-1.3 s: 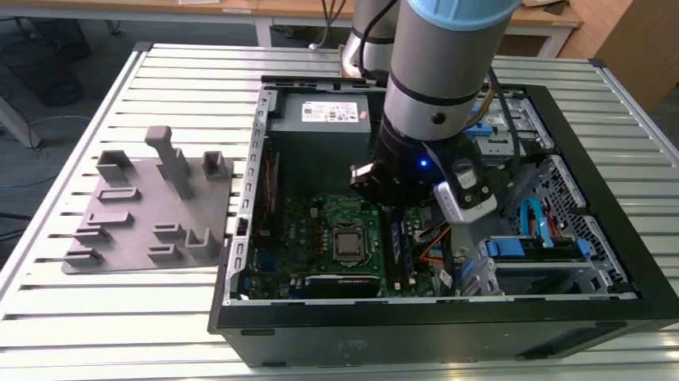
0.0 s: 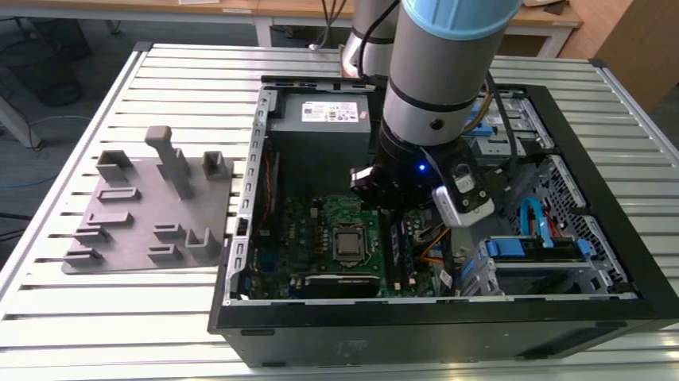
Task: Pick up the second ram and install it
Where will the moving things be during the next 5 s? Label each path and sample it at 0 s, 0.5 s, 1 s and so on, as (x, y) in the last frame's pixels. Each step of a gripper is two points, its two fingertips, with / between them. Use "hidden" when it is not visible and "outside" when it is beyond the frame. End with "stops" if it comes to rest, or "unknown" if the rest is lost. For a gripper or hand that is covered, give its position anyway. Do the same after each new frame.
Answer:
gripper: (395, 221)/(392, 221) (394, 222)/(392, 222) (394, 225)/(391, 225) (393, 229)/(390, 228) (391, 232)/(389, 232) (391, 234)/(388, 234) stops

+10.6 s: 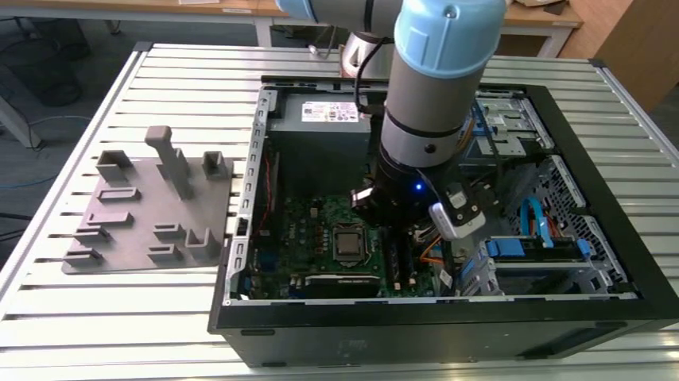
gripper: (396, 238)/(388, 239) (398, 229)/(390, 230) (396, 223)/(395, 223) (396, 223)/(395, 223) (396, 223)/(395, 223) (395, 222)/(394, 222) (393, 221)/(392, 221) (391, 217)/(390, 217) (389, 210)/(389, 210) stops

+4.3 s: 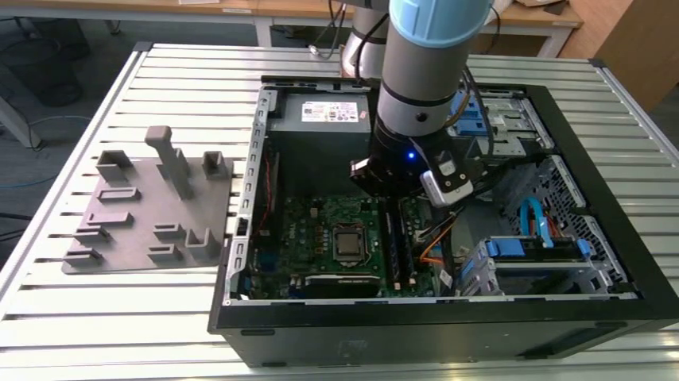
gripper: (389, 209)/(388, 209) (388, 210)/(388, 210) (388, 210)/(388, 210) (389, 208)/(389, 208) (391, 218)/(390, 218) (392, 230)/(392, 230) (394, 242)/(393, 242) (394, 251)/(394, 251) stops

